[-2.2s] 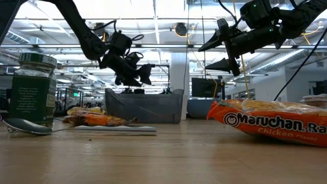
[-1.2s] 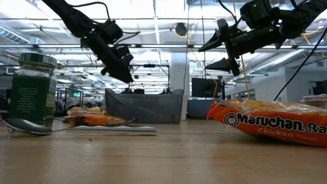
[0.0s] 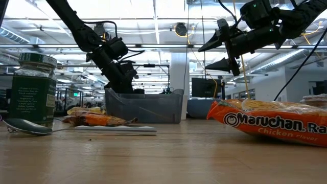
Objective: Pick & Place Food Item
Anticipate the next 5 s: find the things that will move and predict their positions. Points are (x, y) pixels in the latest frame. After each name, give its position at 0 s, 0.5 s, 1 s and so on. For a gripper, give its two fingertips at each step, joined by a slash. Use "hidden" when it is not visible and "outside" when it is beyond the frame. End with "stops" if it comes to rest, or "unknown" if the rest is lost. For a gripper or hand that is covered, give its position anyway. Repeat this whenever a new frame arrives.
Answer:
robot's left gripper: (132, 99)/(135, 98) (132, 99)/(134, 98) (132, 100)/(132, 100) (132, 103)/(132, 102) (136, 107)/(136, 107) (140, 104)/(140, 104) (136, 107)/(136, 106) (136, 105)/(137, 105) (139, 103)/(140, 103) (133, 93)/(134, 93) (117, 47)/(118, 46)

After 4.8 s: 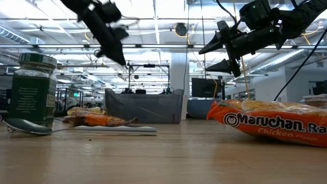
robot's left gripper: (124, 64)/(125, 64) (107, 21)/(109, 17) (98, 11)/outside (95, 28)/(99, 14) (57, 45)/(62, 39) (68, 52)/(67, 56) (67, 83)/(67, 91) (75, 103)/(76, 108) (80, 109)/(81, 114) (77, 117)/(78, 122) (80, 117)/(82, 120)
robot's right gripper: (199, 54)/(206, 70) (198, 50)/(204, 66) (200, 47)/(207, 62) (197, 48)/(204, 64) (192, 50)/(198, 68) (193, 53)/(198, 71) (193, 53)/(198, 71) (193, 55)/(199, 72) stops

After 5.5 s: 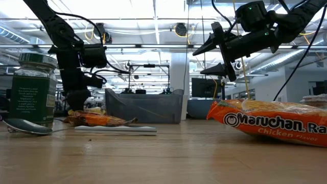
robot's left gripper: (80, 120)/(80, 120) (79, 119)/(80, 120) (76, 120)/(78, 125) (78, 123)/(79, 124) (79, 114)/(79, 114) (79, 94)/(81, 93) (62, 96)/(76, 92) (57, 109)/(74, 102) (59, 111)/(74, 105) (59, 111)/(73, 106) (61, 114)/(74, 110)

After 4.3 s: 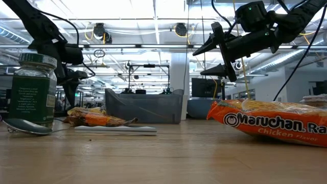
yellow food packet: (87, 113) (87, 113) (87, 113) (87, 113) (87, 113) (87, 113) (87, 113) (84, 107) (79, 96) (86, 61) (85, 35)
robot's left gripper: (58, 111)/(72, 106) (63, 110)/(77, 105) (61, 120)/(74, 117) (66, 120)/(78, 116) (67, 119)/(79, 116) (69, 119)/(75, 117) (72, 118)/(72, 118) (78, 112)/(78, 112) (77, 83)/(77, 83) (86, 39)/(86, 39) (97, 14)/(97, 14)
robot's right gripper: (193, 56)/(201, 74) (193, 56)/(201, 74) (193, 56)/(201, 74) (193, 57)/(201, 74) (193, 57)/(201, 74) (193, 57)/(201, 74) (193, 57)/(201, 74) (194, 59)/(202, 76) (191, 48)/(197, 65) (176, 12)/(178, 28) outside/(148, 13)

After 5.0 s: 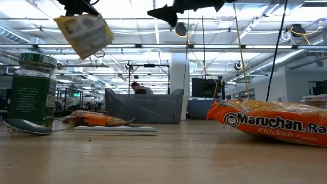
yellow food packet: (85, 35) (106, 26) (124, 22) (129, 23) (130, 23) (131, 24) stops
robot's left gripper: (97, 14)/(97, 14) outside outside outside outside outside outside outside outside outside outside
robot's right gripper: outside/(148, 13) outside/(140, 16) (141, 1)/(140, 16) (141, 3)/(140, 15) (141, 5)/(140, 12) (141, 5)/(140, 11) (141, 4)/(140, 10) (141, 5)/(140, 9) (141, 5)/(140, 9) (140, 5)/(140, 6) (140, 5)/(140, 5)

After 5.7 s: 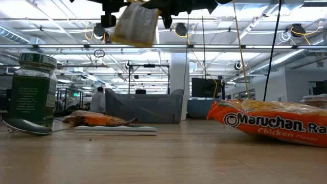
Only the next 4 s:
yellow food packet: (135, 24) (157, 25) (182, 22) (195, 46) (188, 53) (171, 54) (164, 62) (173, 66) (169, 69)
robot's left gripper: (133, 5)/outside (134, 12)/outside (128, 14)/outside (134, 9)/outside outside outside outside (136, 3)/outside (137, 2)/outside
robot's right gripper: (142, 5)/(142, 5) (157, 3)/(157, 3) (185, 4)/(185, 4) (198, 28)/(198, 28) (194, 36)/(194, 36) (174, 38)/(174, 38) (166, 49)/(166, 49) (176, 54)/(176, 54) (172, 57)/(172, 57)

